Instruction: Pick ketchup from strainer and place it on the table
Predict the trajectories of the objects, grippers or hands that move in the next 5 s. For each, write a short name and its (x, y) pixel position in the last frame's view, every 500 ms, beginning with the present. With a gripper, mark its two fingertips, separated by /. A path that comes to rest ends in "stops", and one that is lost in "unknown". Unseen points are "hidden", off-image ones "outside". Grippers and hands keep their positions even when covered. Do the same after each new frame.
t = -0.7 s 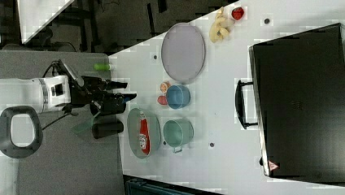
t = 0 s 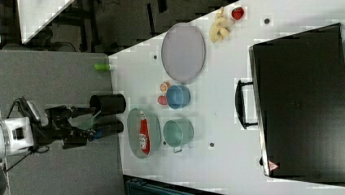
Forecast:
red ketchup bottle: (144, 135) (144, 135) (144, 135) (144, 135) (144, 135) (143, 136) (143, 136) (134, 136) (121, 126) (107, 115) (119, 110)
black robot gripper: (96, 110)/(101, 134) (97, 123)/(103, 136) (98, 135)/(105, 139) (119, 140)/(127, 139) (135, 140)/(141, 139) (139, 140)/(144, 139) (143, 140)/(147, 140) (136, 139)/(141, 140) (123, 129)/(128, 130) (109, 119)/(115, 121) (121, 115)/(125, 116)

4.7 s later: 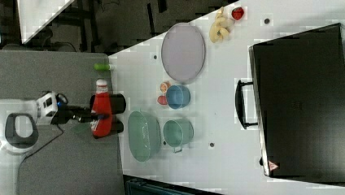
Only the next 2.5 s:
red ketchup bottle: (101, 111) (132, 109) (163, 107) (192, 106) (206, 110) (215, 113)
black robot gripper: (103, 115)/(109, 116) (136, 114)/(138, 116) (168, 113)/(167, 116) (196, 113)/(194, 115) (203, 114)/(198, 117) (207, 115)/(201, 117)

